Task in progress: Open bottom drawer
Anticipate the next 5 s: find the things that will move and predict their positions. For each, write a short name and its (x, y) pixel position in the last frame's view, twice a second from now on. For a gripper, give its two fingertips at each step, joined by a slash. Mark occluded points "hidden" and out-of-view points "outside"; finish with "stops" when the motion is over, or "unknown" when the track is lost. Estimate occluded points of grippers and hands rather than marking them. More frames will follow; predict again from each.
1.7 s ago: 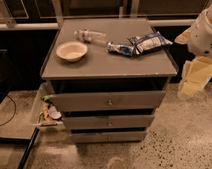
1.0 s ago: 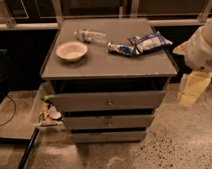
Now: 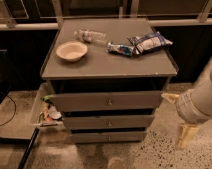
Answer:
robot gripper with yellow fingers: (161, 95)/(180, 148) (159, 97)/(178, 149) (151, 108)/(170, 156) (141, 122)/(160, 165) (136, 129)/(154, 168) (135, 129)/(152, 167) (135, 127)/(150, 163) (137, 125)/(148, 158) (137, 125)/(147, 157) (135, 129)/(143, 160) (132, 132)/(138, 163)

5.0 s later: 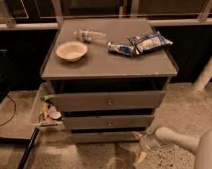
robot gripper with yellow fingers: (132, 132)/(138, 163) (131, 132)/(136, 162) (130, 131)/(134, 160) (130, 130)/(132, 157) (129, 128)/(131, 154) (130, 128)/(130, 152) (130, 128)/(130, 151) (129, 129)/(128, 150) (127, 129)/(127, 147) (125, 130)/(125, 141) (125, 134)/(125, 143)

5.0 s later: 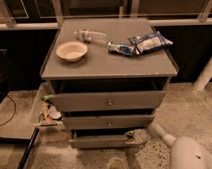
grey wooden drawer with knob: (108, 139) (108, 139) (108, 139) (108, 139) (108, 139) (108, 142) (108, 144) (108, 145) stops
robot gripper with yellow fingers: (125, 134)/(125, 143) (125, 135)/(125, 143) (124, 135)/(125, 144) (124, 135)/(126, 146) (126, 135)/(127, 151) (127, 141)/(127, 150) (127, 144)/(128, 153) (128, 144)/(129, 155) (128, 143)/(129, 156) (129, 143)/(132, 162) (131, 148)/(132, 160)

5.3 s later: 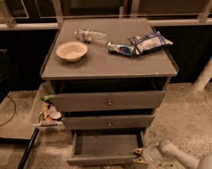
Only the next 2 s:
robot gripper with yellow fingers: (132, 151)/(132, 160) (132, 152)/(133, 160) (132, 152)/(132, 161) (132, 150)/(136, 167) (134, 143)/(143, 168)

